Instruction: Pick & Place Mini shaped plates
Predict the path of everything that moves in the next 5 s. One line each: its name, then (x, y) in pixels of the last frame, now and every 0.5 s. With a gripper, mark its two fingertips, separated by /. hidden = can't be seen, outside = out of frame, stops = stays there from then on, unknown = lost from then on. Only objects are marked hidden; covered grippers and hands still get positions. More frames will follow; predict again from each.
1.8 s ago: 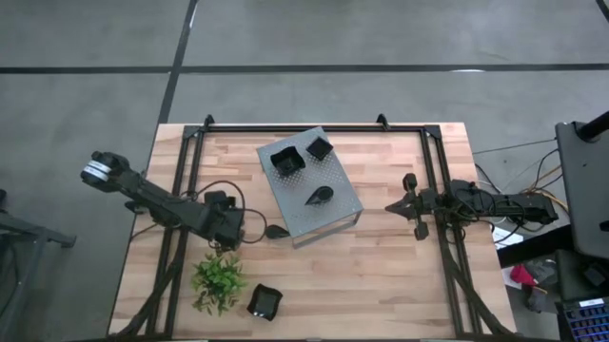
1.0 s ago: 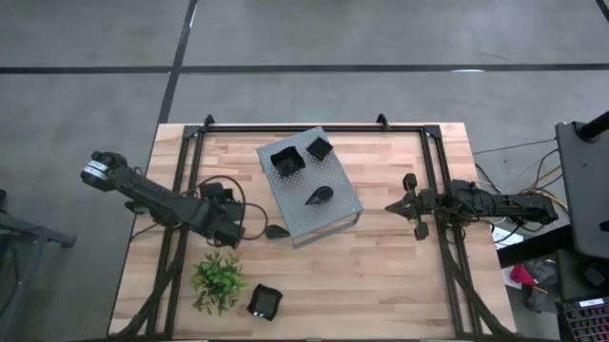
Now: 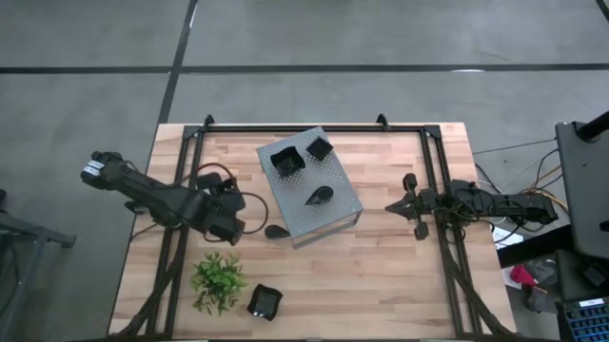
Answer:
black wavy square dish: (226, 192) (236, 186) (246, 180) (258, 172) (275, 156) (283, 150) (285, 151) (287, 153) (286, 155) hidden (286, 161)
robot's left gripper: (236, 202)/(236, 202) (240, 194)/(240, 194) (250, 193)/(250, 193) (263, 182)/(263, 182) (274, 155)/(274, 155) (284, 154)/(284, 154) (292, 156)/(292, 156) (292, 158)/(292, 158) (291, 157)/(293, 161) (293, 171)/(299, 180) (291, 223)/(294, 234)

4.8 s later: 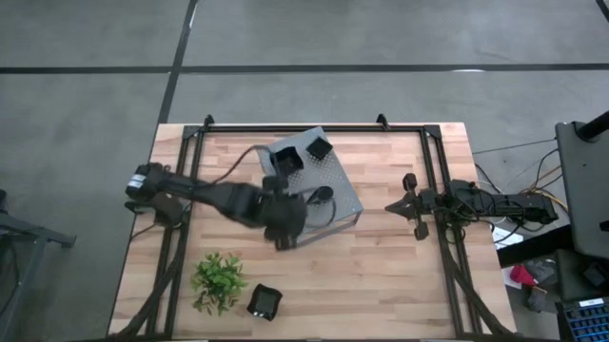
black wavy square dish: (265, 302) (265, 302) hidden (265, 302) (265, 302) (265, 302) (265, 302) (265, 301) (265, 300) (266, 298) (266, 266)
robot's left gripper: (295, 203)/(299, 214) (285, 249)/(287, 260) (277, 296)/(277, 307) (270, 314)/(269, 323) (267, 321)/(266, 330) (265, 318)/(264, 326) (262, 316)/(261, 324) (264, 318)/(263, 325) (267, 316)/(266, 322) (270, 316)/(270, 317) (272, 285)/(272, 285)

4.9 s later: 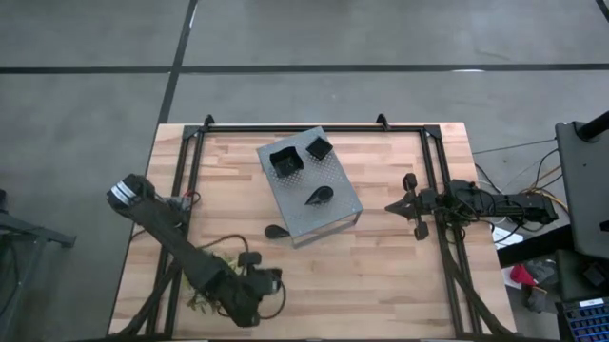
black wavy square dish: (265, 282) (269, 202) (274, 155) (282, 155) (287, 157) (287, 162) stops
black teardrop dish: (277, 232) (277, 232) (277, 232) (277, 232) (277, 232) (277, 232) (277, 232) (277, 232) (277, 232) (277, 233) (276, 244)
robot's left gripper: (271, 296)/(271, 296) (275, 215)/(275, 215) (284, 163)/(284, 163) (297, 161)/(297, 161) (295, 165)/(295, 165) (293, 166)/(297, 171) (286, 200)/(290, 210) (278, 235)/(282, 243) (280, 237)/(283, 245) (282, 236)/(284, 243) (283, 244)/(283, 244)

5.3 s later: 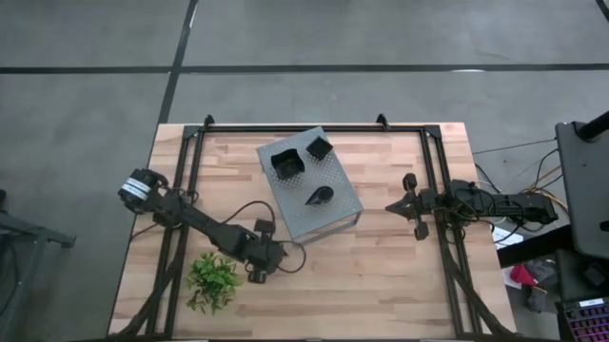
black teardrop dish: (275, 251) hidden hidden hidden hidden (281, 263) (286, 269) (301, 274) (314, 274) (323, 273) (321, 277)
robot's left gripper: (278, 257)/(278, 257) (259, 277)/(259, 277) (267, 273)/(267, 273) (274, 265)/(274, 265) (278, 262)/(278, 262) (283, 270)/(283, 270) (290, 273)/(290, 273) (299, 280)/(299, 280) (313, 279)/(313, 279) stops

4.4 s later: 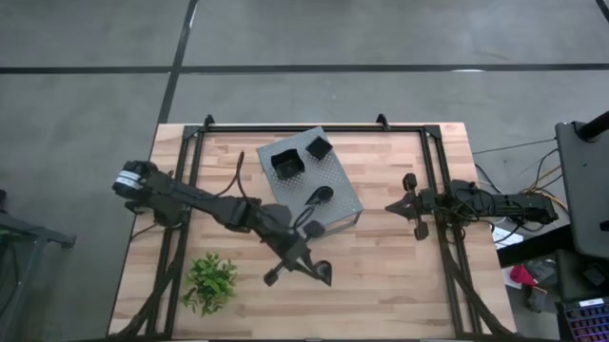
black teardrop dish: (324, 273) (321, 276) (319, 280) (316, 284) (314, 286) (310, 286) (301, 287) (288, 289) hidden hidden hidden
robot's left gripper: (317, 277)/(317, 277) (314, 279)/(314, 279) (313, 282)/(313, 282) (309, 286)/(309, 286) (306, 291)/(306, 291) (306, 288)/(306, 288) (303, 288)/(303, 288) (288, 296)/(288, 296) (288, 275)/(288, 275) (273, 264)/(274, 264) (278, 266)/(285, 268)

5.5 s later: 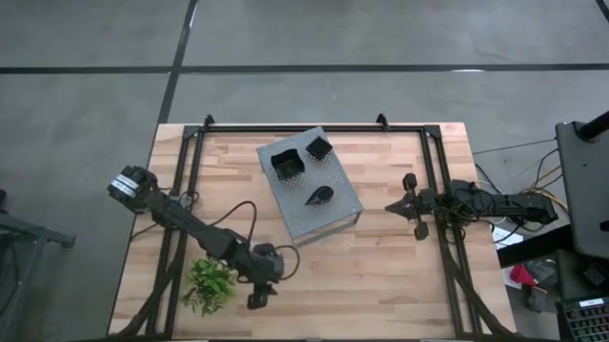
black teardrop dish: (265, 288) hidden (265, 258) (265, 259) (266, 260) (267, 262) stops
small green potted plant: (209, 285) (209, 285) (209, 283) (208, 283) (201, 282) stops
robot's left gripper: (280, 285)/(280, 294) (266, 267)/(264, 277) (269, 255)/(264, 264) (268, 255)/(262, 263) (265, 255)/(259, 261) (266, 251)/(261, 256) (267, 259)/(262, 263) (274, 268)/(269, 273) stops

